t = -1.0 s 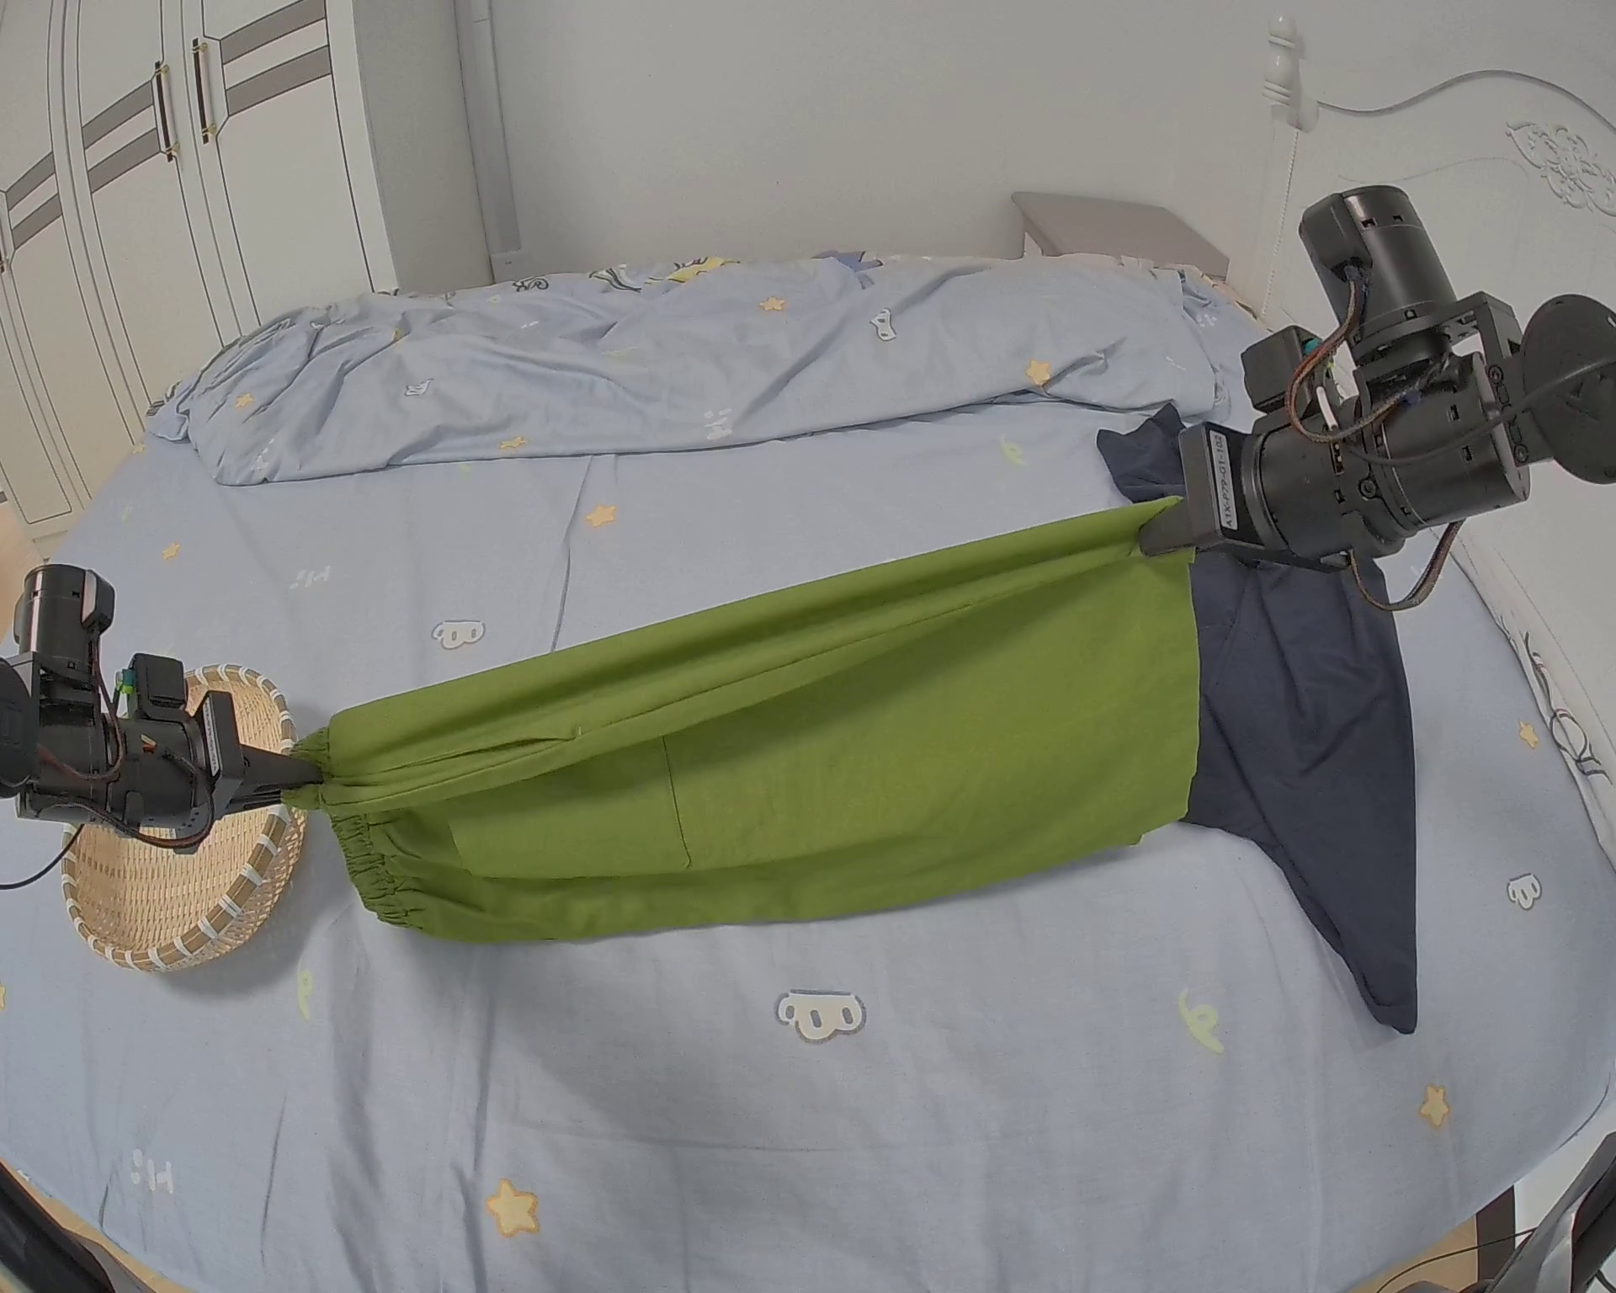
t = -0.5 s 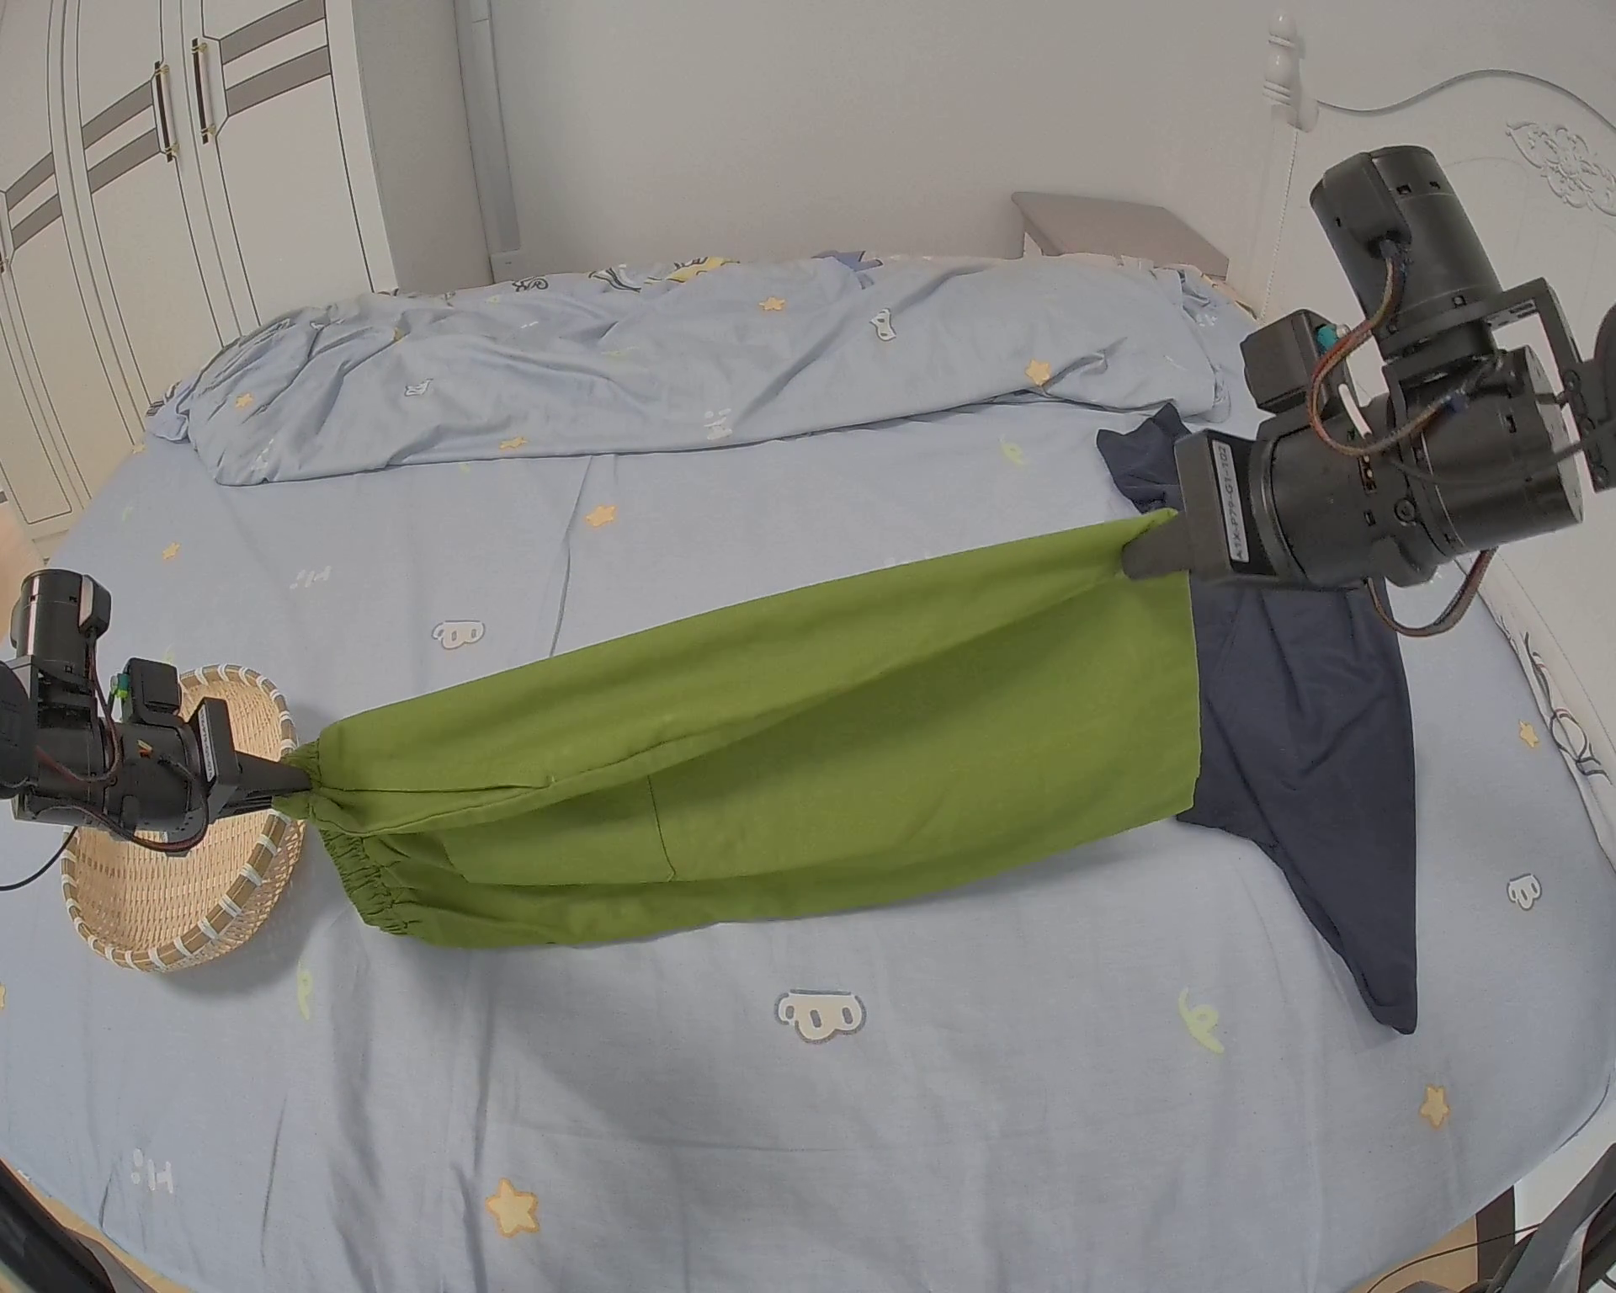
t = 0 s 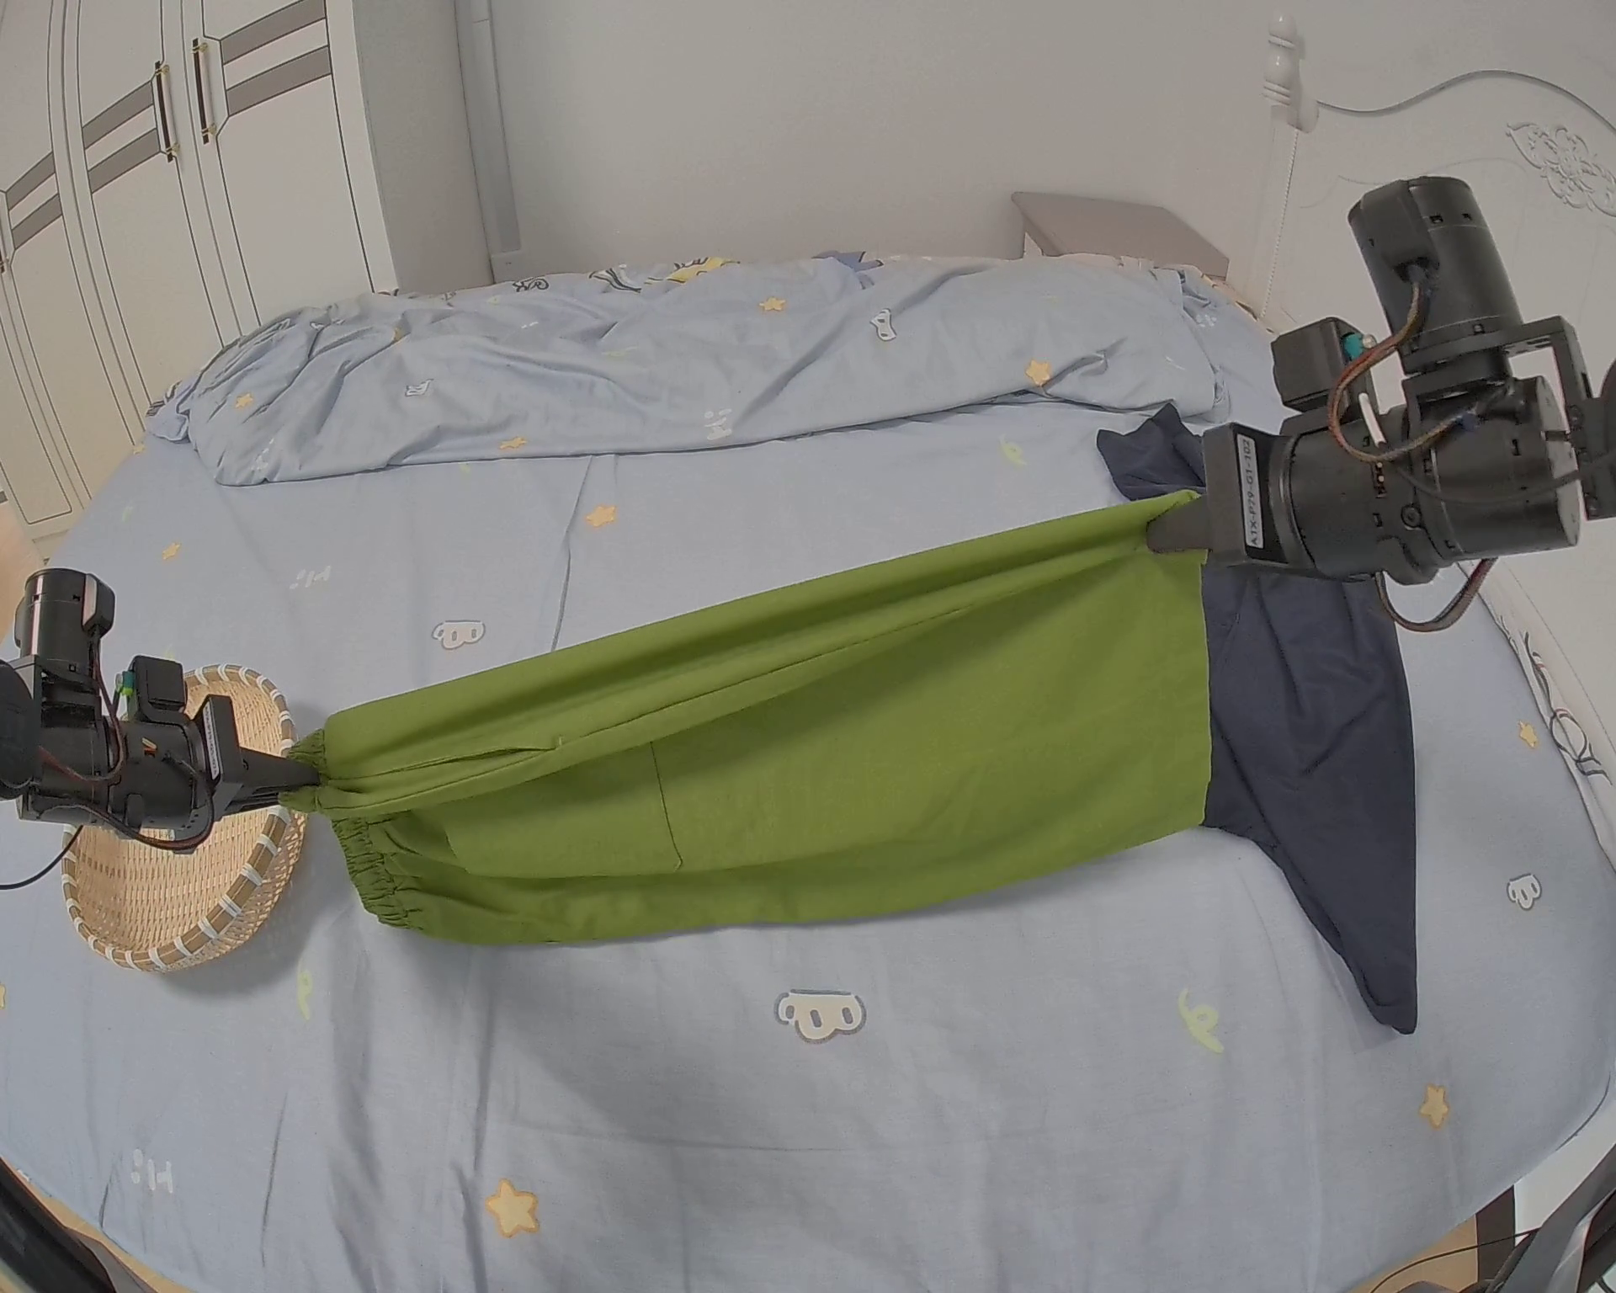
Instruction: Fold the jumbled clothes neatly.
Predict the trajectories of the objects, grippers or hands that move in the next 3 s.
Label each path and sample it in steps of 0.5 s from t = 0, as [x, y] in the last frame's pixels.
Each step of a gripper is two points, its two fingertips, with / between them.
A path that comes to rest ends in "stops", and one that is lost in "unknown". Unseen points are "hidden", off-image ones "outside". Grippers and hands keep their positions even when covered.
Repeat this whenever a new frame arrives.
green trousers: [823, 745] [806, 745] [789, 745] [773, 745] [769, 751] [765, 764] [763, 768]
robot's left gripper: [303, 784]/[309, 778] [319, 758]/[325, 753] [340, 739]/[346, 734] [351, 735]/[358, 731] [364, 723]/[371, 719] [364, 731]/[371, 727] [375, 731]/[382, 728]
robot's right gripper: [1165, 531]/[1176, 533] [1109, 512]/[1119, 513] [1081, 516]/[1090, 517] [1060, 538]/[1068, 539] [1055, 561]/[1064, 562] [1050, 601]/[1059, 601] [1054, 607]/[1063, 607]

